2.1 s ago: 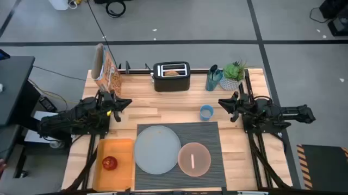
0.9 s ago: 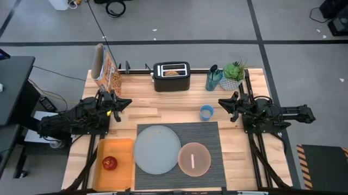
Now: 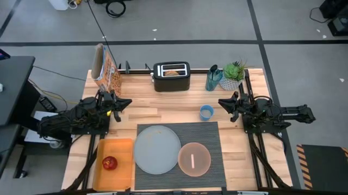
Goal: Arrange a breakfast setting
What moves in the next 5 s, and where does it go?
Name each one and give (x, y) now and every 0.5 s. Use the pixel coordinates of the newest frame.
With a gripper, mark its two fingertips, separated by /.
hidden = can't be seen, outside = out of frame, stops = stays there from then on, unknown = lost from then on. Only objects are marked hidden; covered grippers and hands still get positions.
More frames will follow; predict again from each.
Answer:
robot's left gripper: (132, 100)/(132, 101) (131, 99)/(132, 100) (131, 99)/(130, 99) (117, 91)/(117, 91) (115, 112)/(116, 113) (108, 105)/(112, 106) (89, 82)/(93, 84) (94, 90)/(105, 94) (93, 91)/(106, 94) (99, 94)/(111, 95) (99, 86)/(111, 86)
robot's right gripper: (218, 102)/(218, 100) (218, 102)/(218, 100) (218, 102)/(218, 100) (231, 84)/(231, 83) (238, 81)/(237, 80) (235, 82)/(234, 81) (230, 81)/(230, 80) (229, 81)/(229, 80) (227, 73)/(228, 72) (222, 71)/(222, 70) (219, 72)/(220, 70)

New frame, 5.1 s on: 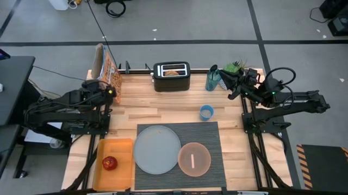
orange Cheerios cereal bag: (107, 74) (107, 74) (108, 74) (108, 74) (107, 74) (107, 73) (107, 70) (111, 62) (128, 64) (154, 82) (161, 103)
robot's left gripper: (98, 85)/(111, 84) (101, 83)/(113, 82) (106, 89)/(116, 88) (104, 87)/(114, 86) (104, 90)/(114, 90) (106, 90)/(112, 89) (110, 88)/(110, 88) (113, 81)/(113, 81) (127, 79)/(127, 79) (140, 91)/(140, 91) (141, 108)/(141, 108)
robot's right gripper: (219, 72)/(220, 70) (219, 72)/(220, 70) (219, 72)/(220, 70) (220, 71)/(220, 69) (219, 70)/(220, 68) (219, 70)/(220, 68) (219, 70)/(220, 68) (219, 71)/(219, 69) (216, 73)/(217, 71) (216, 73)/(217, 71) (213, 86)/(213, 85)

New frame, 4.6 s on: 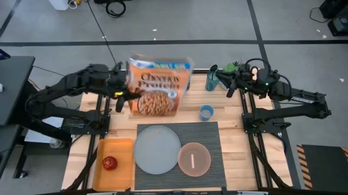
orange Cheerios cereal bag: (159, 87) (161, 107) (160, 131) (158, 135) (157, 138) (159, 138) (159, 136) (159, 136) (161, 137) (166, 137) (167, 137)
robot's left gripper: (141, 96)/(141, 97) (142, 110)/(142, 110) (142, 127)/(142, 127) (140, 133)/(140, 133) (142, 132)/(141, 132) (146, 132)/(146, 132) (147, 130)/(146, 130) (145, 131)/(145, 131) (146, 132)/(146, 132) (152, 132)/(152, 132) (155, 131)/(154, 132)
robot's right gripper: (215, 75)/(216, 73) (212, 90)/(213, 88) (207, 92)/(208, 91) (195, 110)/(195, 109) (197, 123)/(197, 122) (195, 131)/(196, 127) (186, 139)/(187, 132) (187, 135)/(188, 128) (183, 136)/(185, 129) (181, 134)/(182, 129) (182, 134)/(182, 133)

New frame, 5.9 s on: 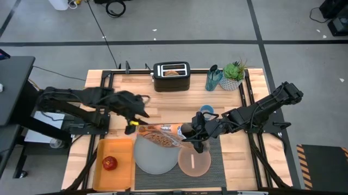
robot's left gripper: (149, 117)/(148, 124) (137, 124)/(136, 131) (137, 127)/(136, 137) (144, 130)/(142, 139) (146, 128)/(142, 139) (148, 128)/(145, 139) (152, 132)/(149, 141) (153, 135)/(151, 140) (151, 133)/(149, 139) (144, 126)/(142, 133) (139, 127)/(137, 134)
robot's right gripper: (182, 135)/(182, 135) (183, 135)/(183, 135) (183, 135)/(183, 135) (183, 135)/(183, 135) (183, 135)/(183, 135) (183, 135)/(183, 135) (183, 135)/(183, 135) (183, 136)/(183, 135) (187, 134)/(187, 131) (200, 128)/(200, 124) (208, 129)/(208, 126)

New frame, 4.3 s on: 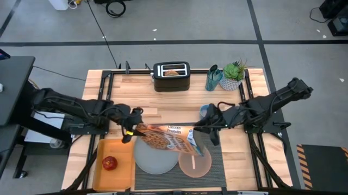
robot's left gripper: (147, 129)/(146, 135) (141, 125)/(139, 132) (139, 129)/(136, 135) (143, 131)/(141, 137) (144, 130)/(143, 137) (148, 131)/(146, 137) (148, 130)/(147, 136) (148, 129)/(148, 135) (147, 132)/(148, 138) stops
robot's right gripper: (195, 129)/(195, 126) (208, 129)/(208, 125) (212, 129)/(212, 126) stops

